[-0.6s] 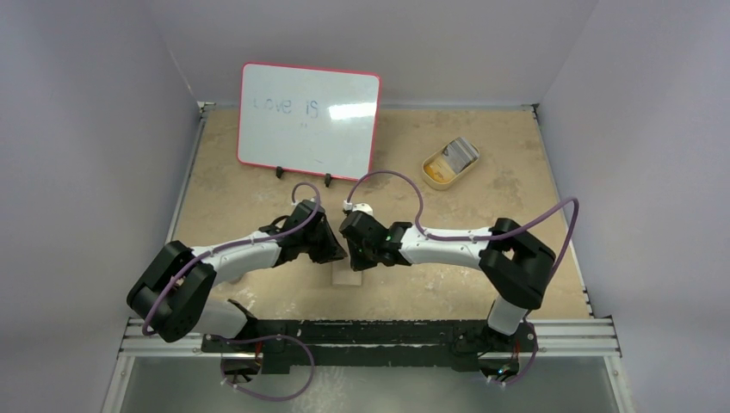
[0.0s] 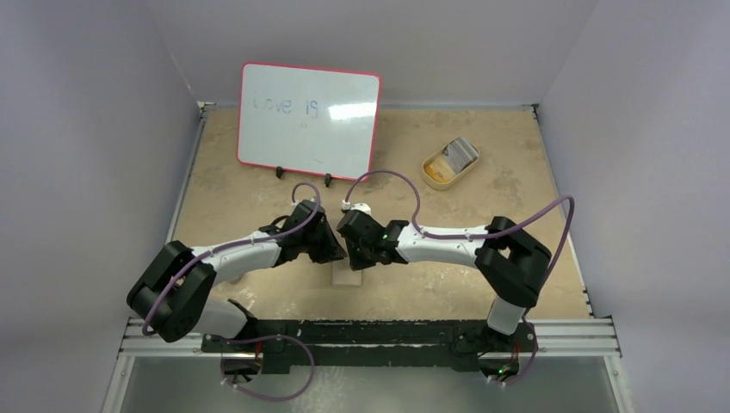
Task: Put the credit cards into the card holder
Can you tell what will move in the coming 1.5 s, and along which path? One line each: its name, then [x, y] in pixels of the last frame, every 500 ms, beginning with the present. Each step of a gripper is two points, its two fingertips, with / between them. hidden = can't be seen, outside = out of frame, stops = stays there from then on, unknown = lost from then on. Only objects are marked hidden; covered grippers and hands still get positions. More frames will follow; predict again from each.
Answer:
robot's left gripper: [342, 255]/[345, 253] [342, 255]/[345, 253] [325, 227]/[337, 221] [272, 202]/[294, 196]
robot's right gripper: [352, 265]/[353, 265] [352, 265]/[352, 265] [351, 237]/[359, 235] [366, 208]/[397, 205]

